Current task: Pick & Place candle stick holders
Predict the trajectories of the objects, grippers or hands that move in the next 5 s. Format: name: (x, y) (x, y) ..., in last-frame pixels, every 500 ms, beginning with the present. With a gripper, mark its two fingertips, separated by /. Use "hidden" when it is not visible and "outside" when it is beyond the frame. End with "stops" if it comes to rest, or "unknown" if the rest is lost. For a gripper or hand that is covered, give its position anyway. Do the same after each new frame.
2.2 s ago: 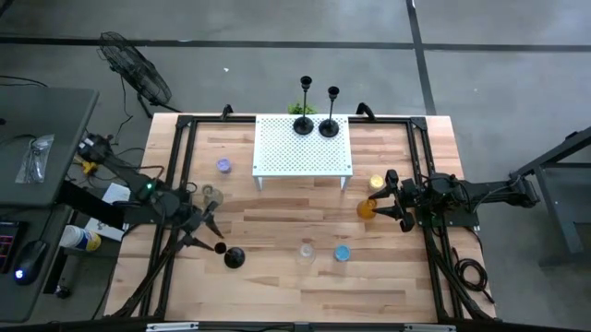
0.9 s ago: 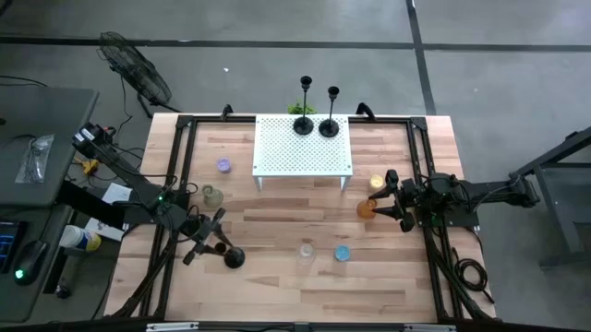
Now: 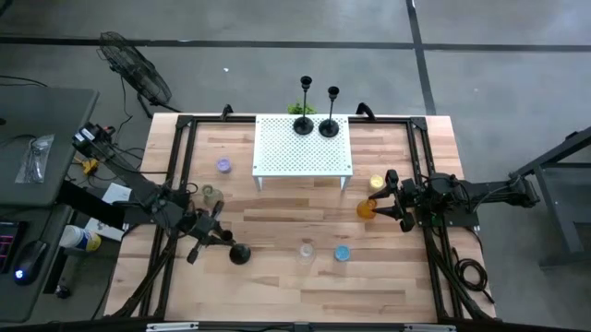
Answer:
black candlestick holder: (235, 248) (240, 204) (252, 162) (269, 130) (272, 114) stops
robot's left gripper: (235, 244)/(235, 244) (233, 196)/(233, 196) (258, 159)/(258, 160) (267, 111)/(267, 111) (273, 100)/(273, 100) (272, 98)/(272, 98) (273, 100)/(273, 100) (273, 102)/(275, 104) (272, 102)/(278, 107) (261, 104)/(270, 112) (235, 143)/(244, 150)

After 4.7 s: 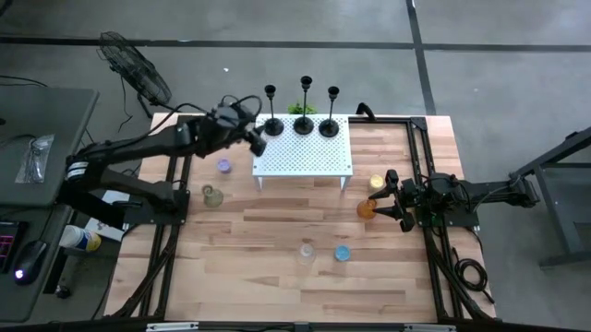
robot's left gripper: (256, 114)/(265, 123) (220, 155)/(229, 162) (212, 179)/(221, 183) (207, 183)/(216, 188) (196, 182)/(206, 187) (197, 181)/(207, 187) (197, 183)/(207, 189) (201, 186)/(206, 189) (204, 188)/(209, 192) (206, 192)/(207, 193) (208, 192)/(208, 193)

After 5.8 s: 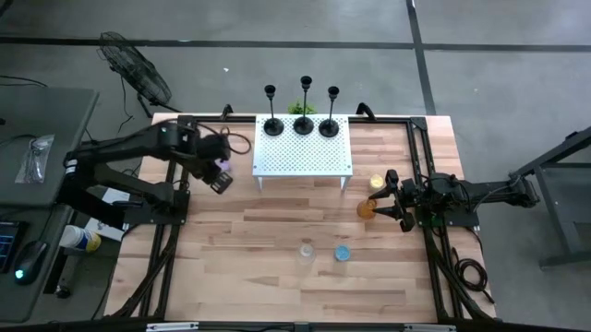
robot's left gripper: (216, 175)/(217, 176) (229, 151)/(230, 151) (257, 139)/(257, 140) (255, 133)/(256, 134) (266, 139)/(267, 139) (267, 141)/(268, 141) (266, 140)/(267, 140) (264, 138)/(268, 139) (261, 131)/(266, 134) (262, 129)/(267, 132) (248, 133)/(252, 138)

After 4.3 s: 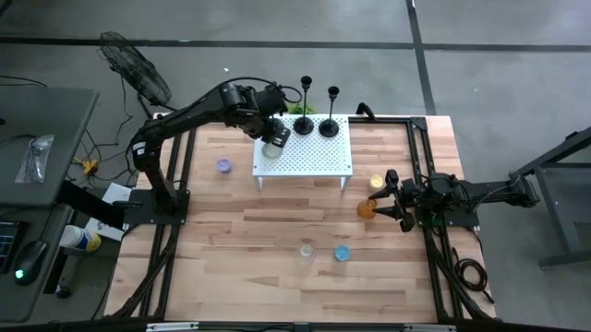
clear glass holder: (307, 254) (307, 254) (307, 254) (307, 254) (307, 254) (308, 254) (310, 254) (312, 254) (311, 254) (311, 253) (320, 243)
robot's left gripper: (264, 132)/(269, 134) (253, 122)/(258, 125) (251, 155)/(254, 162) (263, 204)/(263, 211) (281, 236)/(281, 247) (307, 248)/(306, 264) (317, 249)/(317, 265) (319, 245)/(321, 261) (319, 246)/(321, 260) (320, 249)/(321, 257) (330, 235)/(333, 243)

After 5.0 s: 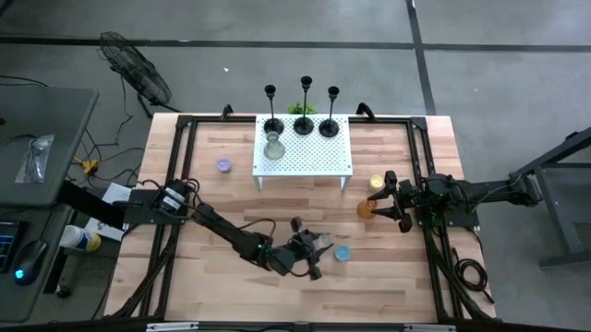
clear glass holder: (320, 243) (321, 215) (317, 180) (311, 155) (307, 145) (305, 147) (301, 149) (298, 146) (296, 143) stops
robot's left gripper: (330, 235)/(333, 243) (326, 203)/(332, 209) (314, 163)/(322, 167) (307, 141)/(315, 143) (303, 130)/(312, 131) (302, 137)/(310, 139) (298, 136)/(306, 138) (294, 132)/(302, 134) (292, 129)/(300, 129) stops

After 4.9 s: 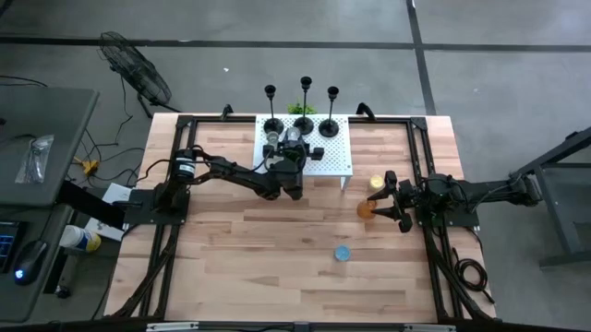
robot's left gripper: (289, 128)/(297, 129) (288, 129)/(297, 130) (290, 130)/(300, 131) (288, 134)/(303, 136) (291, 141)/(309, 144) (298, 165)/(315, 172) (302, 181)/(312, 188) (308, 182)/(310, 183) (335, 199)/(335, 200) (293, 193)/(293, 193) (238, 170)/(238, 170)

